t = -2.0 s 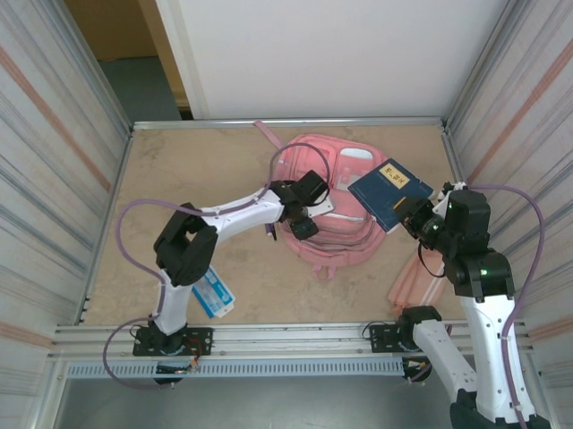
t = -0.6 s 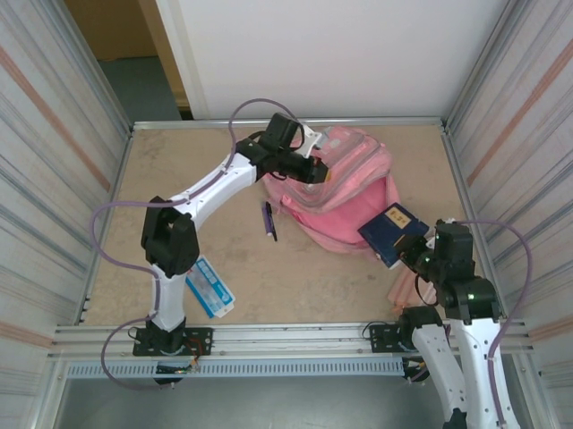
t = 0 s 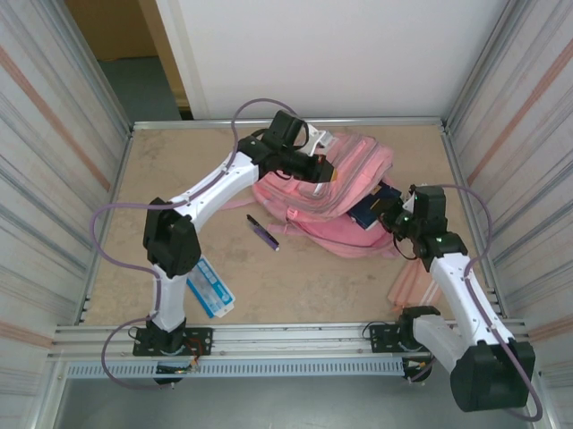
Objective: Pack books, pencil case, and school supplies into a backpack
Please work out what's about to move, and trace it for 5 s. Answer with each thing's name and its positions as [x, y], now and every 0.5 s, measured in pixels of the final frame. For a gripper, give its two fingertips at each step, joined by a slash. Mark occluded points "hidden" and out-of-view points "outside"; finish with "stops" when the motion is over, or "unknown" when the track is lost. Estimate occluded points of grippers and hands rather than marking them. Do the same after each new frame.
pink backpack: [327, 194] [327, 193] [321, 187] [316, 182] [312, 181] [307, 179] [303, 179] [301, 179] [300, 179] [299, 179] [308, 179]
dark blue book: [370, 200] [345, 186] hidden hidden hidden hidden hidden hidden hidden hidden hidden
robot's left gripper: [338, 176]/[338, 176] [335, 169]/[336, 169] [331, 164]/[331, 164] [325, 161]/[325, 161] [318, 165]/[319, 165] [312, 165]/[312, 165] [294, 180]/[303, 182] [242, 188]/[254, 185] [246, 196]/[257, 191] [248, 192]/[255, 187] [257, 192]/[257, 192]
robot's right gripper: [372, 207]/[374, 208] [343, 194]/[344, 196] [323, 185]/[324, 187] [308, 180]/[310, 184] [315, 173]/[322, 187] [348, 184]/[357, 199] [367, 184]/[380, 198] [326, 199]/[344, 205] [319, 207]/[338, 212] [314, 212]/[333, 216] [288, 235]/[307, 236]

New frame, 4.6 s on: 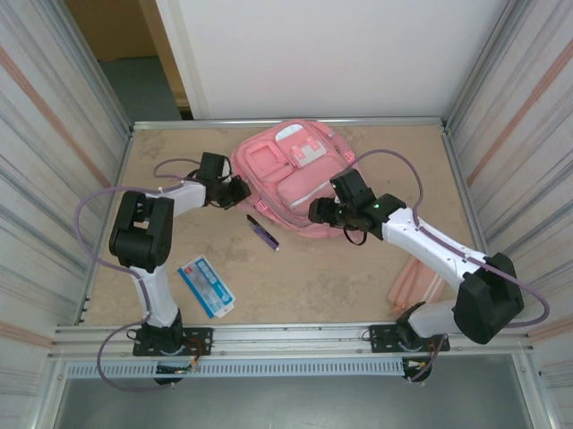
pink backpack: [299, 179] [310, 179] [317, 179] [317, 179] [318, 179] [317, 177] [317, 175] [317, 173] [318, 178] [318, 186] [317, 186]
robot's left gripper: [251, 193]/[252, 192] [260, 193]/[260, 192] [276, 204]/[276, 204] [279, 207]/[279, 207] [280, 206]/[280, 206] [279, 200]/[279, 200] [269, 197]/[269, 196] [274, 191]/[274, 191] [263, 202]/[266, 198] [273, 202]/[281, 197] [296, 222]/[306, 219]
robot's right gripper: [312, 213]/[331, 217] [283, 241]/[302, 241] [279, 234]/[289, 234] [283, 232]/[291, 232] [285, 224]/[289, 223] [287, 225]/[287, 225] [304, 235]/[305, 235] [315, 229]/[315, 229] [311, 237]/[312, 237] [304, 240]/[314, 240] [337, 228]/[352, 230]

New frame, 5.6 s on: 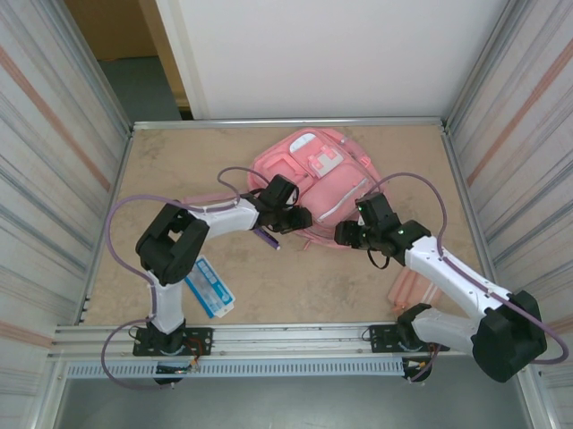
robot's left gripper: [303, 225]/[313, 222] [308, 219]/[308, 219] [308, 211]/[308, 211] [305, 208]/[305, 208] [309, 204]/[309, 204] [314, 203]/[314, 203] [309, 202]/[309, 202] [292, 193]/[292, 193] [303, 199]/[303, 199] [309, 200]/[309, 200] [314, 200]/[314, 200]
robot's right gripper: [338, 234]/[353, 236] [332, 238]/[347, 240] [329, 223]/[344, 222] [310, 223]/[329, 218] [298, 255]/[315, 252] [310, 238]/[321, 238] [319, 234]/[319, 234] [340, 243]/[340, 243] [302, 254]/[315, 253] [312, 239]/[330, 240] [320, 234]/[327, 234]

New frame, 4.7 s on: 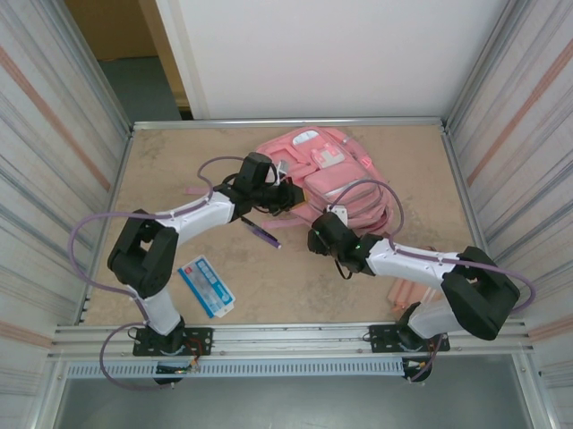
pink backpack: [324, 181] [326, 183] [325, 183] [322, 183] [323, 184] [323, 185] [321, 189] stops
robot's left gripper: [310, 198]/[310, 198] [314, 200]/[314, 200] [310, 197]/[310, 197] [300, 194]/[300, 194] [288, 181]/[294, 176] [278, 212]/[287, 205] [277, 223]/[288, 214] [279, 225]/[289, 217] [282, 227]/[292, 218] [273, 235]/[285, 226] [285, 224]/[285, 224]
robot's right gripper: [313, 236]/[329, 237] [325, 232]/[325, 232] [341, 234]/[341, 234] [345, 240]/[345, 240] [311, 234]/[311, 234] [288, 239]/[288, 239] [284, 246]/[284, 246] stops

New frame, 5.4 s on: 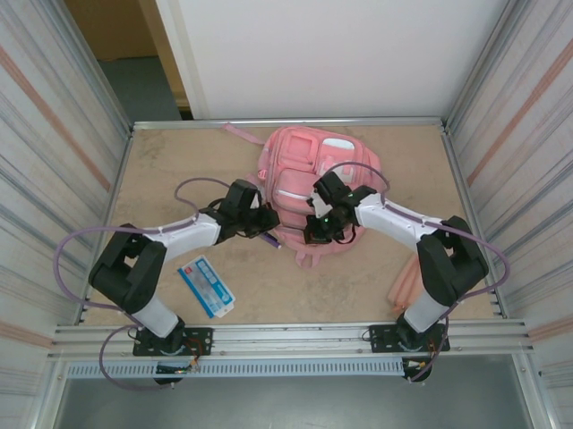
pink backpack: [319, 189] [320, 185] [322, 181] [323, 178] [322, 181] [321, 182] [323, 179] [326, 175] stops
robot's left gripper: [280, 219]/[281, 219] [278, 211]/[280, 210] [251, 191]/[263, 185] [267, 218]/[282, 210] [270, 219]/[285, 211] [274, 212]/[289, 202] [282, 213]/[282, 213] [274, 195]/[274, 195] [276, 194]/[276, 194] stops
robot's right gripper: [305, 242]/[305, 242] [322, 242]/[322, 242] [310, 224]/[310, 224] [306, 226]/[306, 226] [299, 232]/[299, 232] [301, 236]/[301, 236] [306, 235]/[306, 235] [341, 232]/[341, 232] [363, 223]/[363, 223] [373, 217]/[375, 217] [374, 209]/[382, 209]

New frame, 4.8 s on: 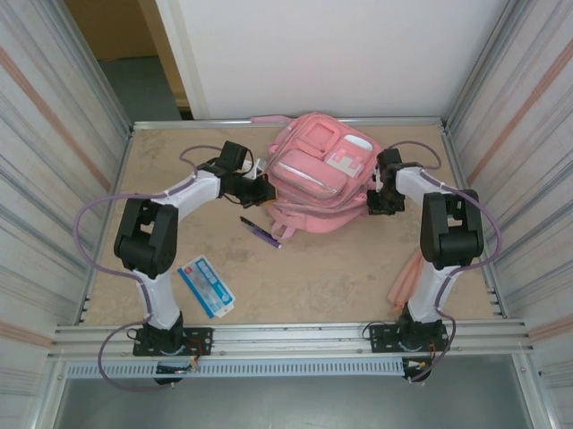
pink backpack: [323, 173] [324, 175] [325, 176] [326, 176] [324, 175] [322, 174] [319, 179] [317, 182] stops
robot's left gripper: [279, 197]/[279, 197] [275, 195]/[283, 191] [315, 193]/[329, 207] [315, 197]/[331, 215] [321, 201]/[324, 204] [320, 187]/[320, 187] [317, 188]/[317, 188] [315, 187]/[315, 188] stops
robot's right gripper: [374, 212]/[379, 212] [380, 194]/[394, 196] [389, 183]/[406, 188] [391, 191]/[409, 195] [378, 192]/[398, 198] [364, 185]/[376, 192] [356, 186]/[368, 190] [348, 194]/[358, 196] [348, 195]/[353, 196] [348, 198]/[349, 198] [347, 204]/[353, 203]

